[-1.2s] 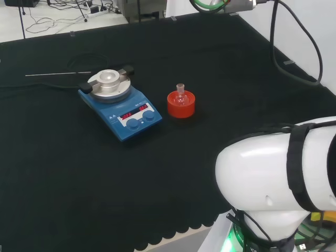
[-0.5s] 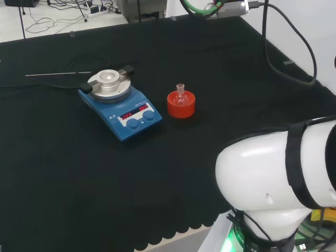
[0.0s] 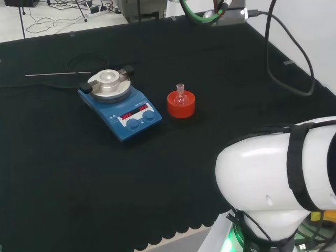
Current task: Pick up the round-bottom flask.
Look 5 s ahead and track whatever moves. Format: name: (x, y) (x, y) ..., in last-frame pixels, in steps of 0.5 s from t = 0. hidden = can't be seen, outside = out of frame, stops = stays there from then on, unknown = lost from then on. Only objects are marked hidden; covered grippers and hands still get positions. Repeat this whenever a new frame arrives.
robot's hand: outside (192, 8) (203, 28) (203, 46) (198, 54) (193, 63) (190, 67) (189, 74) (189, 78) (187, 80) (185, 85)

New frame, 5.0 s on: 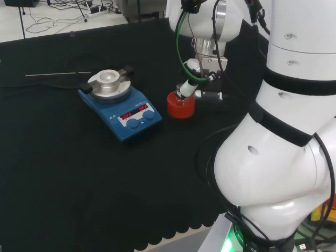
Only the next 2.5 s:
clear glass round-bottom flask: (181, 97) (181, 97) (181, 96) (182, 94) (183, 86) (183, 79)
robot's hand: (185, 85) (184, 87) (184, 92) (183, 90) (184, 83) (185, 74)

